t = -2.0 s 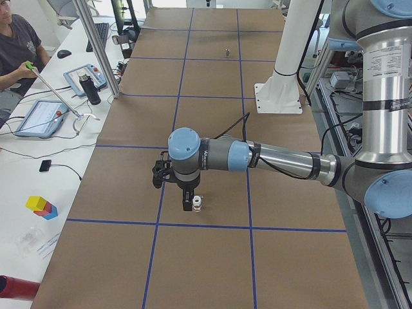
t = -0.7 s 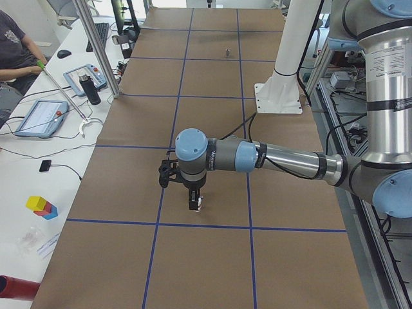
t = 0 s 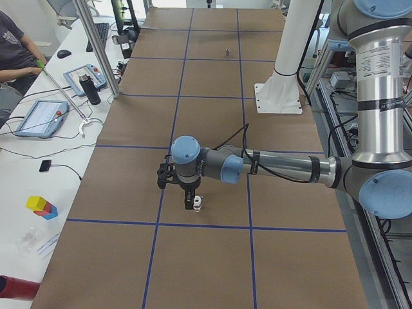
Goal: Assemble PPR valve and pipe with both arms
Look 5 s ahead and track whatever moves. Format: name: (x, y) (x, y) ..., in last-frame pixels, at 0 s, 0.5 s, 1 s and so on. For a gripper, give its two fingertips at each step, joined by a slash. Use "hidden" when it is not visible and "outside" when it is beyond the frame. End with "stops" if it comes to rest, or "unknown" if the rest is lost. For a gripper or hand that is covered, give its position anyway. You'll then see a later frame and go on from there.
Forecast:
white PPR valve: (198, 203) (198, 203) (198, 203) (198, 203) (197, 197) (196, 190) (192, 170) (189, 138) (191, 116) (193, 94) (194, 90)
robot's left gripper: (191, 206)/(193, 185) (191, 209)/(193, 189) (194, 209)/(197, 190) (194, 209)/(197, 193) (195, 206)/(197, 196) (194, 199)/(195, 192) (190, 172)/(190, 166) (189, 131)/(189, 125) (198, 101)/(196, 97) (195, 88)/(193, 85) (196, 87)/(193, 85)

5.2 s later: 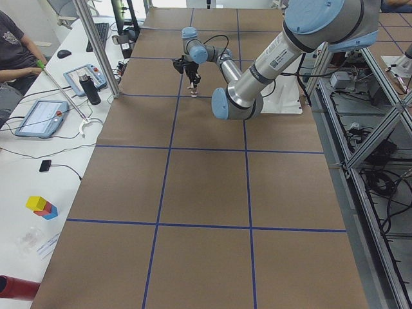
robot's left gripper: (196, 88)/(193, 85) (195, 88)/(193, 85) (195, 88)/(192, 85) (195, 89)/(192, 86) (197, 89)/(190, 81) (203, 91)/(196, 81) (208, 104)/(205, 92) (207, 113)/(205, 100) (205, 118)/(205, 105) stops
robot's right gripper: (210, 8)/(211, 3) (210, 8)/(211, 3) (210, 8)/(211, 3) (210, 8)/(211, 3) (210, 8)/(211, 3) (209, 16)/(210, 11) (211, 26)/(212, 22) (216, 34)/(216, 30) (223, 44)/(222, 39) (228, 49)/(226, 44) (230, 51)/(228, 46)

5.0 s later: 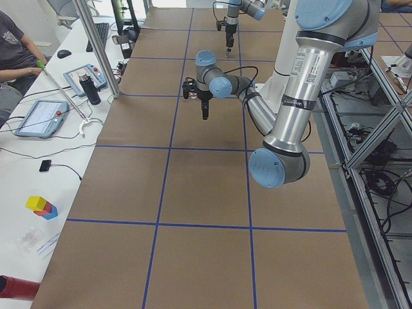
short metal pipe fitting: (227, 52) (227, 52) (227, 52) (227, 52) (227, 52) (227, 52) (226, 52) (223, 51) (221, 50) (212, 57) (205, 63)
robot's left gripper: (205, 119)/(205, 107) (205, 119)/(205, 106) (205, 119)/(205, 106) (205, 119)/(205, 107) (205, 119)/(205, 107) (205, 119)/(205, 106) (206, 120)/(205, 107) (206, 120)/(206, 107) (207, 120)/(206, 107) (205, 128)/(206, 114) (199, 139)/(203, 126)
robot's right gripper: (230, 51)/(228, 46) (230, 52)/(228, 47) (230, 52)/(228, 48) (230, 52)/(228, 49) (230, 52)/(228, 49) (230, 53)/(228, 49) (229, 52)/(229, 50) (228, 51)/(227, 49) (223, 51)/(223, 49) (212, 58)/(212, 56) (201, 70)/(202, 67)

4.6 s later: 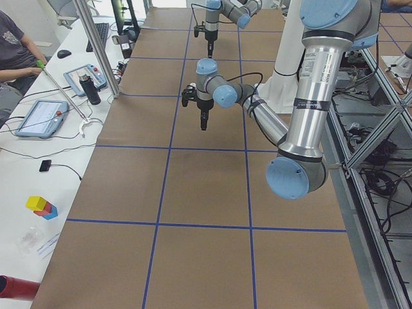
short metal pipe fitting: (210, 58) (204, 65) (198, 71) (192, 78) (191, 79) (192, 79) (192, 79) (192, 79) (192, 80) hidden hidden
robot's left gripper: (204, 130)/(205, 117) (198, 142)/(202, 128) (197, 146)/(202, 132) stops
robot's right gripper: (210, 60)/(210, 57) (200, 71)/(200, 69) (195, 77)/(196, 74) (192, 80)/(193, 78) stops

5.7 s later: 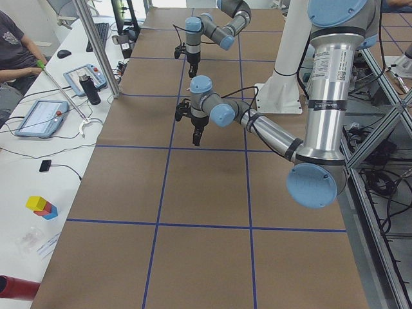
robot's left gripper: (197, 145)/(202, 131) (197, 145)/(202, 131) (197, 144)/(201, 130) (194, 151)/(199, 136) (191, 173)/(199, 156) (188, 196)/(197, 177) (193, 215)/(200, 194) (194, 218)/(200, 197) (192, 217)/(197, 195) stops
robot's right gripper: (193, 81)/(195, 79) (193, 82)/(195, 77) (193, 80)/(197, 73) (202, 64)/(204, 58) (207, 47)/(208, 41) (208, 32)/(208, 28) (210, 21)/(211, 17) (208, 19)/(208, 14) stops

